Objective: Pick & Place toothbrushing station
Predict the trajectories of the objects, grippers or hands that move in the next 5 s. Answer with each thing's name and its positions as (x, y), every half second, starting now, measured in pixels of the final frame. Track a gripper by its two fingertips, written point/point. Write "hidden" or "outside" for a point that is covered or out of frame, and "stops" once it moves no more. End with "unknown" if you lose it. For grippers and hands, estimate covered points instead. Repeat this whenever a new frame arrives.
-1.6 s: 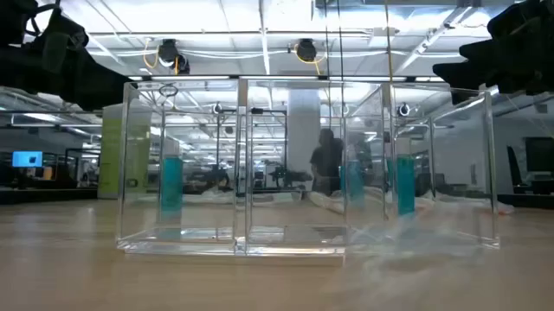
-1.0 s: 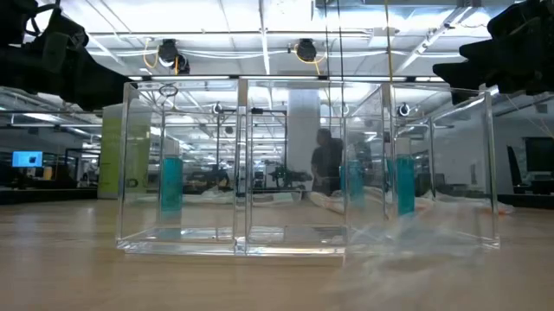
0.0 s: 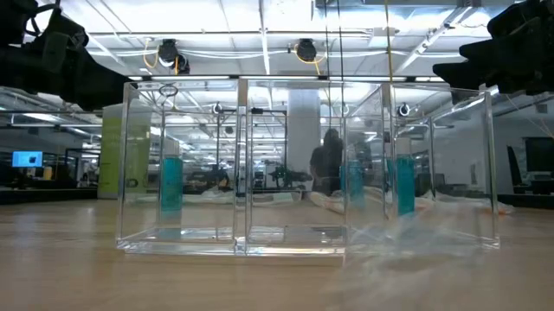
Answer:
robot's right gripper: (464, 83)/(438, 97) (464, 82)/(438, 97) (464, 82)/(438, 97) (464, 82)/(438, 97) (463, 76)/(438, 91) (446, 51)/(429, 75) (422, 138)/(432, 148) (435, 180)/(454, 183) (436, 203)/(457, 200) (440, 212)/(450, 210) (437, 207)/(438, 207)

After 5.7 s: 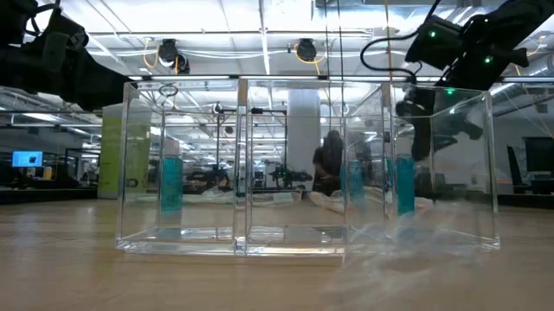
wrapped orange toothbrush: (438, 169) (408, 130) (389, 101) (393, 78) (421, 61) (447, 35) (459, 11) (405, 7) (373, 26) (388, 46) (394, 57)
robot's right gripper: (412, 162)/(412, 162) (379, 127)/(380, 127) (363, 95)/(364, 96) (361, 60)/(362, 60) (378, 33)/(378, 33) outside outside outside outside outside (342, 2)/(342, 3)

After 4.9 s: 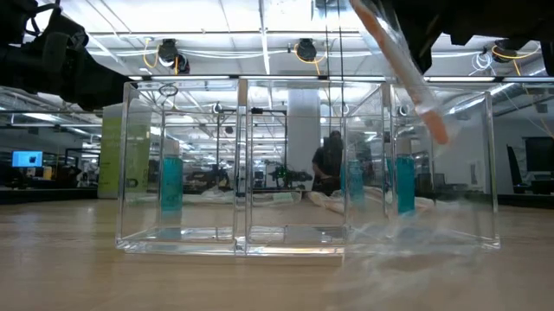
clear acrylic organizer: (307, 167) (310, 167) (319, 167) (325, 168) (326, 168) (326, 168) (326, 168) (326, 168) (329, 168) (340, 168) (340, 168)
wrapped orange toothbrush: (392, 54) (401, 83) (407, 117) (411, 131) (406, 133) (394, 131) (390, 130) (390, 130) (393, 131) (408, 132) (408, 132)
robot's right gripper: outside (346, 35)/(346, 36) (348, 66)/(348, 67) (349, 79)/(349, 80) (348, 65)/(348, 82) (349, 17)/(347, 47) (399, 19)/(392, 39) (405, 125)/(400, 130) (406, 147)/(398, 152) (406, 122)/(395, 131) (386, 46)/(387, 54)

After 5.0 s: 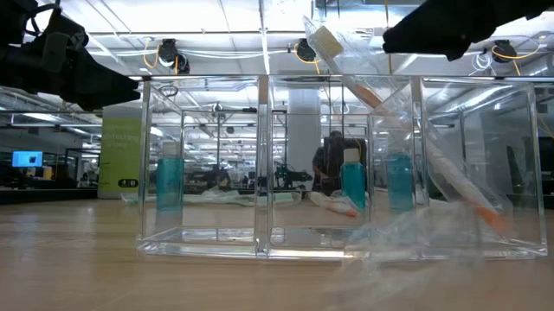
wrapped orange toothbrush: (410, 200) (410, 200) (410, 200) (422, 201) (442, 201) (461, 202) (468, 203) (476, 204) (482, 202) (489, 190) (495, 176)
robot's right gripper: (386, 46)/(387, 54) (400, 157)/(414, 158) (404, 203)/(419, 201) (402, 217)/(417, 214) (433, 224)/(440, 221) (432, 196)/(439, 195) (417, 200)/(432, 196) (433, 224)/(444, 218) (447, 223)/(447, 223) (434, 204)/(435, 204) (433, 172)/(433, 172)

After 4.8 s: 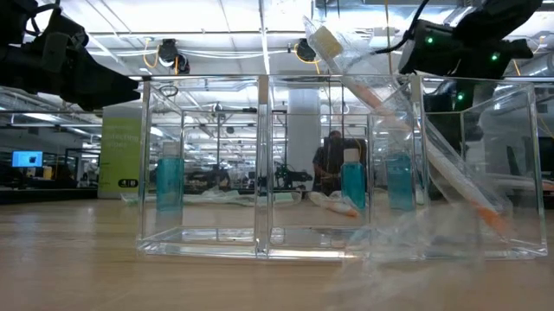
wrapped orange toothbrush: (493, 180) (499, 169) (492, 180) (482, 134) (473, 88) (481, 52) (514, 30) (481, 7) (435, 8) (409, 48) (418, 74)
robot's right gripper: (431, 182)/(431, 182) (436, 162)/(436, 162) (429, 163)/(429, 163) (402, 115)/(402, 115) (426, 71)/(426, 71) (472, 20)/(472, 20) outside outside outside outside outside

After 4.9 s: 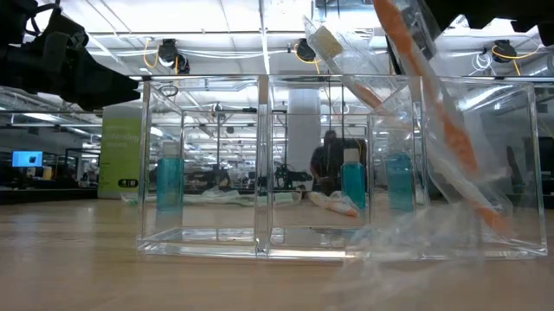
wrapped orange toothbrush: (419, 68) (413, 97) (421, 112) (423, 112) (426, 128) (428, 124) stops
robot's right gripper: outside (361, 25)/(361, 25) (364, 37)/(363, 38) outside/(348, 12) (338, 27)/(333, 44) outside (369, 103)/(378, 108) (364, 164)/(375, 169) (386, 139)/(393, 150) (422, 135)/(424, 147) (444, 183)/(447, 188)

